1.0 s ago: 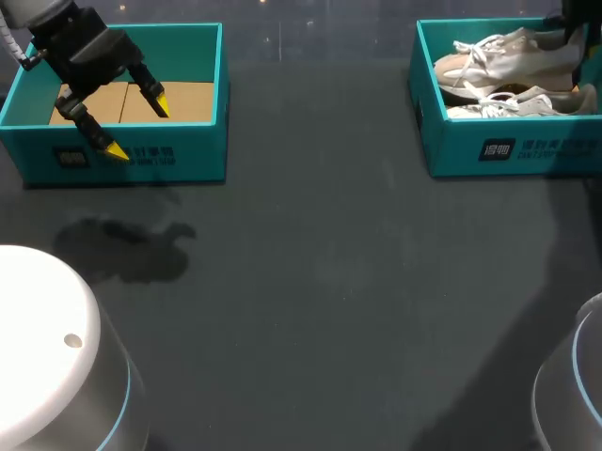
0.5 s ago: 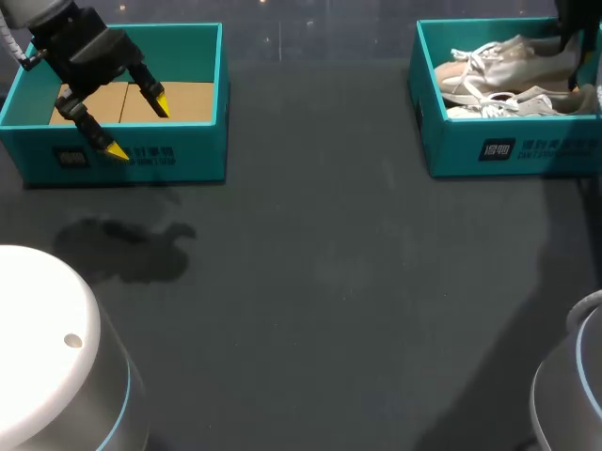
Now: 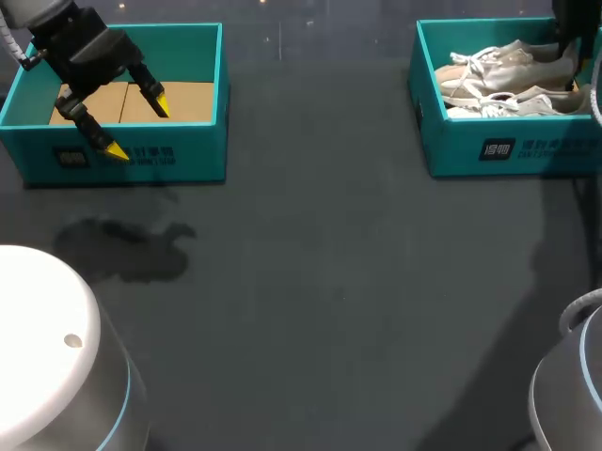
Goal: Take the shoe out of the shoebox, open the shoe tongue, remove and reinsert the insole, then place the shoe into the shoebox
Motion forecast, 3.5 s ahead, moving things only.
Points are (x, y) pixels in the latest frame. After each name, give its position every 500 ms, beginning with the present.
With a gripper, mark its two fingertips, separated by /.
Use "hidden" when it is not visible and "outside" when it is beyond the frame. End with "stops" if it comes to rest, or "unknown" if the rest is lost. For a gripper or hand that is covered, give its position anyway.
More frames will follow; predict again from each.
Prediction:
robot's left gripper: (162, 120)/(127, 158) (162, 120)/(127, 158) (162, 120)/(127, 158) (162, 120)/(127, 158) (162, 120)/(127, 158) (162, 120)/(127, 158) (162, 119)/(127, 157) (118, 97)/(104, 134)
robot's right gripper: (569, 74)/(578, 72) (569, 76)/(578, 75) (563, 75)/(579, 72) (560, 71)/(580, 68) (550, 60)/(593, 54) (546, 27)/(591, 23) (541, 16)/(587, 10) (541, 23)/(589, 16)

